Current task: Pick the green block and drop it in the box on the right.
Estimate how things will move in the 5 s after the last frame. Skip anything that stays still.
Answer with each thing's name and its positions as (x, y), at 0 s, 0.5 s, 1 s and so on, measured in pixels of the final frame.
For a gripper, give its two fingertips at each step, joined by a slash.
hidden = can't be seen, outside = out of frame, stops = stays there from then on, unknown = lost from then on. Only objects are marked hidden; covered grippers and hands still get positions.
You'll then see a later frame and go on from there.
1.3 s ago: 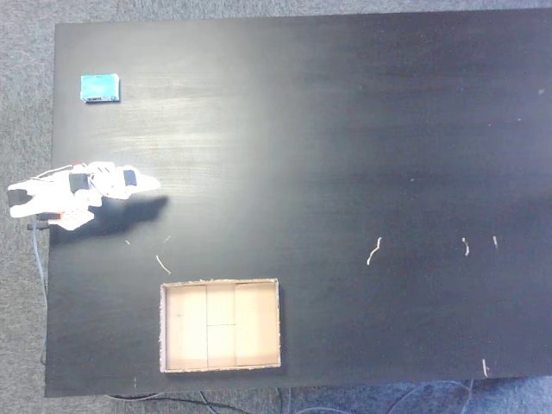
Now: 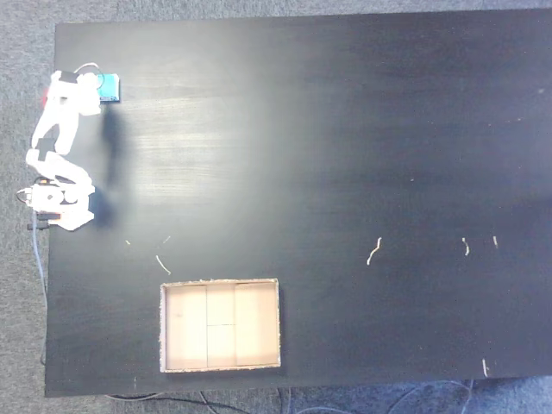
blue-green block: (100, 88) (100, 88) (149, 122) (174, 216) (195, 298) (207, 325) (210, 336) stops
gripper: (97, 108)/(95, 84) (104, 102)/(102, 76) (127, 94)/(128, 80) (171, 241)/(179, 233) (197, 318)/(208, 317) (193, 325)/(223, 326) (182, 206)/(192, 201) (159, 196)/(159, 196) (161, 188)/(161, 188) stops

